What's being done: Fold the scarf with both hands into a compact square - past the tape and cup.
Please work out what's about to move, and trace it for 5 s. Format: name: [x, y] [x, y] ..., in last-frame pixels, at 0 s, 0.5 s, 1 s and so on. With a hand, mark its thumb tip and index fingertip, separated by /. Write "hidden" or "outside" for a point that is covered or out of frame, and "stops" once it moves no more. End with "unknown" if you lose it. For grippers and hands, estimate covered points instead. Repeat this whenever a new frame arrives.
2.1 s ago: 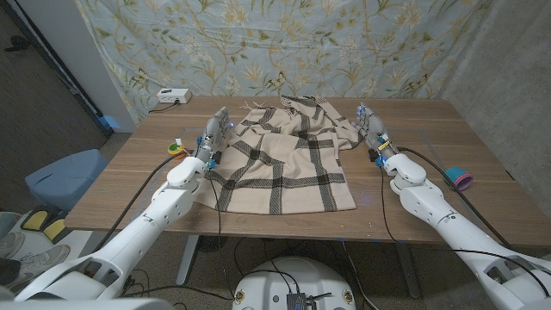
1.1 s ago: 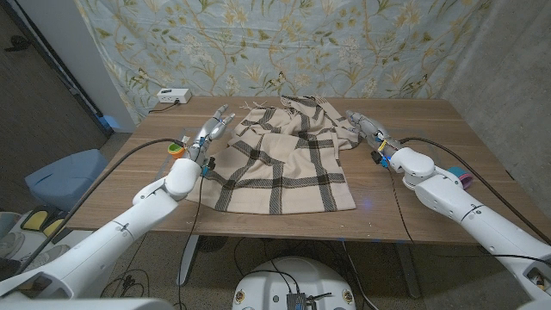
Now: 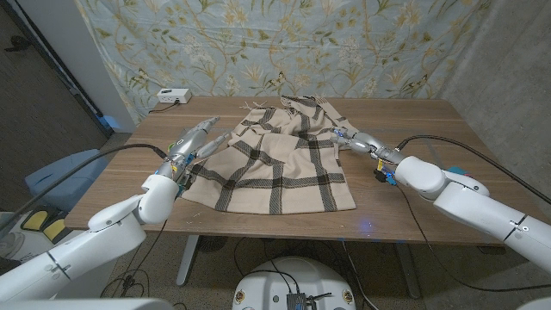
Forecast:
left robot hand: [230, 133]/[219, 117] [225, 145]/[214, 127] [216, 157]/[210, 135] [206, 165]/[204, 142] [201, 170]/[200, 146] [198, 174]/[196, 150] [199, 175]/[197, 151] [198, 185]/[199, 160] [196, 191]/[203, 169] [196, 188]/[200, 173] [191, 182]/[196, 172]
right robot hand: [332, 139]/[334, 129] [326, 151]/[331, 139] [322, 164]/[326, 150] [317, 179]/[320, 162] [318, 190]/[319, 170] [321, 198]/[318, 178] [329, 194]/[322, 182] [331, 192]/[324, 184] [331, 192]/[325, 183] stops

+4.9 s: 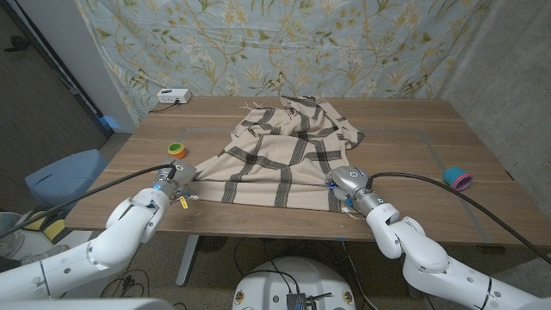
beige plaid scarf: [282, 158] [284, 155] [284, 148] [283, 136] [280, 126] [273, 121] [270, 118] [272, 117] [273, 118] stops
left robot hand: [192, 183]/[196, 172] [193, 176]/[196, 162] [198, 154]/[194, 131] [196, 118]/[182, 89] [189, 84]/[170, 48] [189, 65]/[169, 23] [194, 52]/[173, 8] [205, 47]/[184, 6] [210, 54]/[192, 15] [215, 60]/[199, 24] [219, 67]/[204, 34]
right robot hand: [334, 190]/[327, 182] [339, 183]/[333, 175] [346, 168]/[341, 159] [354, 148]/[348, 138] [360, 129]/[352, 118] [358, 110]/[351, 98] [355, 94]/[348, 82] [348, 84]/[343, 74] [343, 84]/[337, 74] [337, 84]/[332, 73] [333, 85]/[327, 72]

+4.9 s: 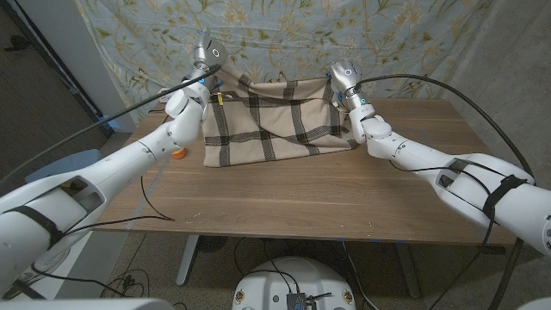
beige plaid scarf: [274, 120] [277, 127] stops
left robot hand: [220, 65]/[205, 32] [217, 74]/[198, 44] [217, 81]/[195, 56] [222, 91]/[202, 69] [228, 106]/[215, 84] [234, 121]/[228, 100] [241, 142]/[235, 116] [242, 158]/[242, 131] [239, 164]/[248, 139] [238, 159]/[249, 141] [239, 146]/[247, 133]
right robot hand: [333, 84]/[328, 73] [332, 85]/[323, 67] [329, 90]/[321, 69] [324, 100]/[320, 86] [318, 109]/[317, 96] [313, 118]/[314, 107] [309, 125]/[312, 116] [306, 131]/[310, 122] [306, 133]/[310, 125] stops

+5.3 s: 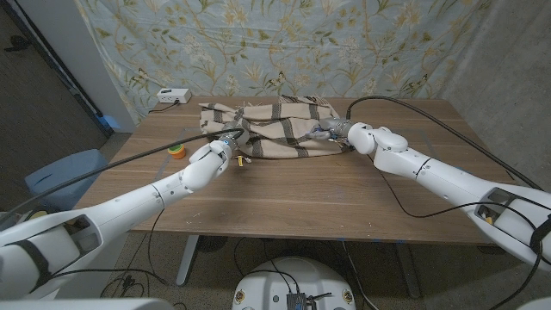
beige plaid scarf: [277, 128] [281, 125] [287, 121] [294, 119] [299, 118] [305, 118] [311, 119] [317, 121] [320, 125] [324, 129] [325, 130]
left robot hand: [240, 136]/[244, 122] [239, 114]/[246, 103] [251, 92]/[263, 85] [270, 82]/[282, 77] [287, 78]/[299, 73] [306, 75]/[318, 70] [327, 76]/[338, 72] [341, 75]/[352, 68] [346, 73]/[357, 54] [350, 72]/[362, 41] [344, 70]/[349, 37]
right robot hand: [306, 136]/[311, 128] [304, 140]/[311, 131] [304, 142]/[310, 133] [303, 144]/[308, 136] [304, 146]/[307, 138] [305, 147]/[308, 139] [308, 147]/[312, 138] [311, 145]/[316, 136] [315, 141]/[321, 130] [319, 136]/[325, 125] [327, 128]/[334, 115]

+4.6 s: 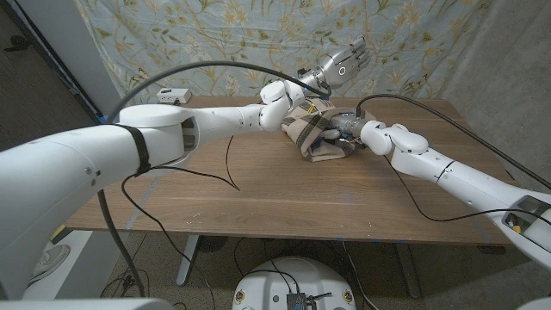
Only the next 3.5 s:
left robot hand: [351, 71]/[362, 38] [343, 69]/[346, 36] [329, 67]/[323, 34] [314, 64]/[299, 31] [300, 61]/[275, 28] [281, 60]/[246, 36] [266, 62]/[246, 46] [257, 65]/[250, 52]
right robot hand: [320, 135]/[326, 124] [329, 126]/[336, 113] [341, 117]/[345, 105] [354, 107]/[355, 97] [368, 98]/[365, 90] [367, 87]/[365, 79] [368, 82]/[364, 75] [370, 81]/[364, 73]

